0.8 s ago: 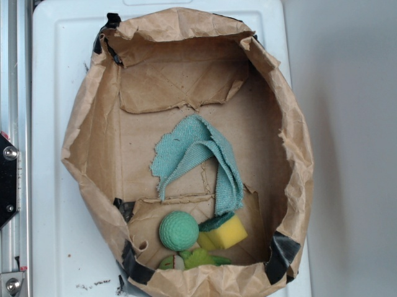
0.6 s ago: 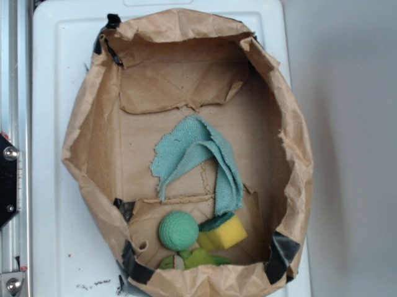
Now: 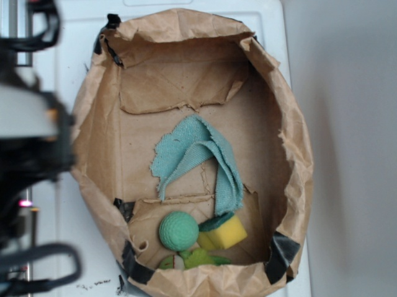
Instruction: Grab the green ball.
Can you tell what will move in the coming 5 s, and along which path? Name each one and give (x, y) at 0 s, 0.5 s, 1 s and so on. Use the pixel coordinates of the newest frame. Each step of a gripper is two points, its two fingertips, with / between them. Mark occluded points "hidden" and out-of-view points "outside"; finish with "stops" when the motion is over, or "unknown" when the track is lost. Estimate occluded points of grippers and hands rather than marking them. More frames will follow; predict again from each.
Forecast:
yellow and green sponge: (222, 231) (222, 231) (222, 231) (222, 231) (222, 231) hidden hidden hidden (240, 228) (235, 230) (230, 231)
robot gripper: outside outside (167, 196)/(216, 140) (162, 228)/(210, 175) (163, 248)/(208, 200) (174, 250)/(210, 209) (180, 248)/(213, 209) (185, 245)/(216, 207) (182, 227)/(211, 189) (167, 187)/(197, 148) (153, 147)/(182, 106)

